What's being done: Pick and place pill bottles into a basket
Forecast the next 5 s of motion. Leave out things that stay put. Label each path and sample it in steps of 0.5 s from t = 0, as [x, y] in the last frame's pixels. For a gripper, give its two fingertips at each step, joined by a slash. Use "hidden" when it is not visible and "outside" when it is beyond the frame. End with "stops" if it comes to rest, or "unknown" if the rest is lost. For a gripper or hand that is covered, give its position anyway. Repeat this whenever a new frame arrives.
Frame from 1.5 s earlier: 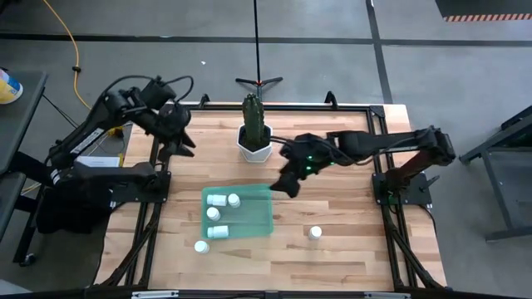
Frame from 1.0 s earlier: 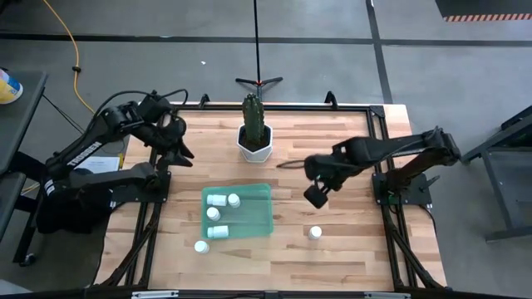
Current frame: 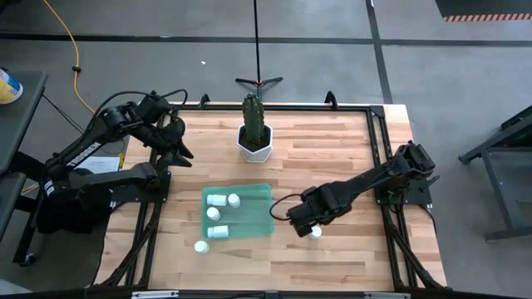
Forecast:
robot's right gripper: [309, 227]/[329, 216] [301, 231]/[321, 222] [303, 236]/[324, 228] [307, 235]/[327, 228] [309, 234]/[326, 228] [309, 233]/[325, 227] [309, 234]/[325, 228] [309, 234]/[325, 228] [309, 234]/[321, 229] [306, 237]/[318, 233] [306, 239]/[314, 235]

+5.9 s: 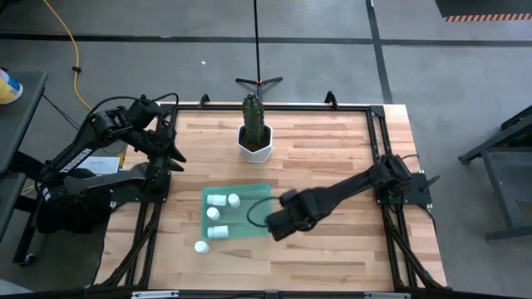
robot's right gripper: [292, 225]/[301, 221] [259, 209]/[267, 205] [237, 217]/[245, 212] [227, 206]/[234, 201] [252, 205]/[256, 197] [256, 204]/[260, 196] [256, 201]/[260, 194] [256, 205]/[259, 197] [256, 207]/[260, 199] stops

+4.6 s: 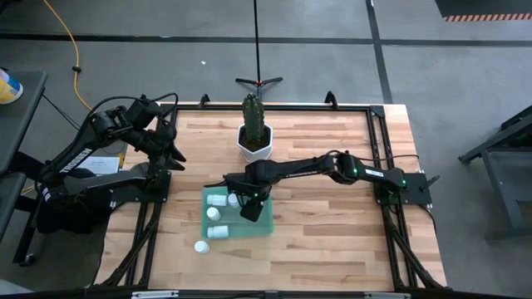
robot's left gripper: [185, 161]/[184, 170] [185, 161]/[184, 170] [185, 161]/[184, 170] [185, 161]/[184, 170] [185, 161]/[184, 170] [185, 161]/[184, 169] [179, 170]/[178, 178] [170, 178]/[167, 184] [172, 175]/[169, 181] [173, 173]/[168, 180] [190, 167]/[184, 175]
robot's right gripper: [256, 209]/[260, 200] [252, 211]/[257, 200] [246, 209]/[254, 198] [235, 207]/[243, 195] [237, 201]/[244, 189] [243, 192]/[250, 178] [257, 186]/[265, 170] [259, 182]/[267, 166] [259, 181]/[267, 165] [259, 177]/[267, 161] [259, 174]/[267, 158]

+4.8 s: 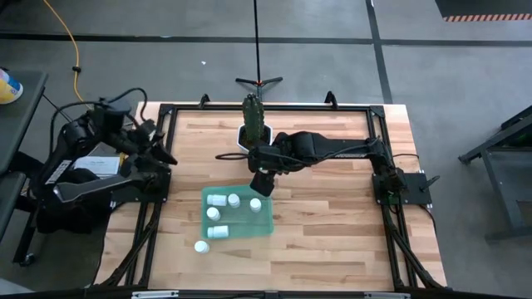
robot's left gripper: [178, 163]/[172, 171] [204, 205]/[194, 214] [187, 240]/[182, 253] [192, 246]/[193, 260] [198, 242]/[206, 251] [201, 242]/[209, 252] [194, 247]/[201, 257] [193, 245]/[206, 261] [192, 239]/[204, 253] stops
robot's right gripper: [259, 174]/[267, 159] [259, 174]/[268, 159] [267, 175]/[275, 159] stops

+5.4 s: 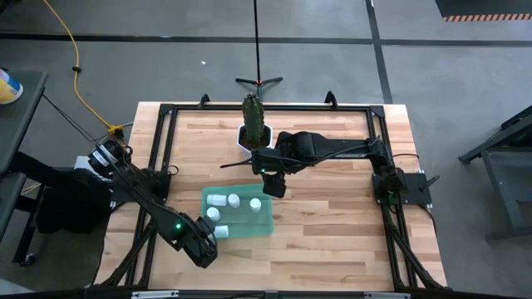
white pill bottle: hidden hidden hidden hidden hidden hidden [207, 238] [213, 229] [219, 220] [225, 210] [225, 209]
robot's left gripper: [194, 240]/[206, 254] [195, 240]/[207, 254] [195, 241]/[207, 255] [195, 241]/[207, 254] [197, 243]/[205, 252] [197, 244]/[203, 252] [196, 240]/[202, 249] [196, 227]/[203, 236] [207, 217]/[213, 226] [218, 203]/[223, 212] [218, 202]/[223, 211]
robot's right gripper: [271, 176]/[276, 159] [271, 177]/[276, 160] [271, 177]/[276, 160] [271, 177]/[276, 160] [271, 177]/[276, 160] [271, 177]/[276, 159] [279, 182]/[281, 164] [319, 166]/[326, 147] [318, 183]/[321, 168] [319, 182]/[319, 170] [326, 168]/[329, 154]

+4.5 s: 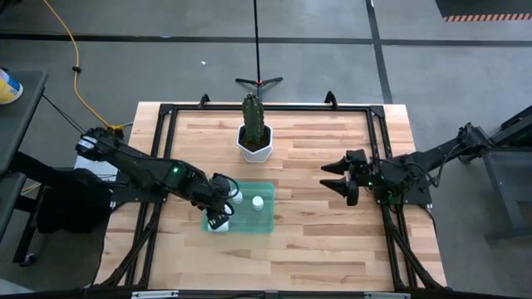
white pill bottle: [225, 210] [225, 209] [225, 209] hidden hidden hidden [235, 212] [238, 213] [238, 216] [238, 218] [238, 220]
robot's left gripper: [218, 203]/[223, 212] [218, 202]/[223, 211] [218, 200]/[224, 209] [218, 200]/[224, 209] [218, 200]/[224, 209] [219, 204]/[223, 213] [227, 203]/[231, 213] [233, 205]/[237, 214] [233, 207]/[236, 216] [236, 213]/[239, 226] [246, 209]/[248, 226]
robot's right gripper: [319, 182]/[319, 170] [326, 168]/[329, 154] [329, 158]/[331, 144] [327, 167]/[329, 153] [331, 170]/[331, 157] [330, 175]/[330, 163] stops

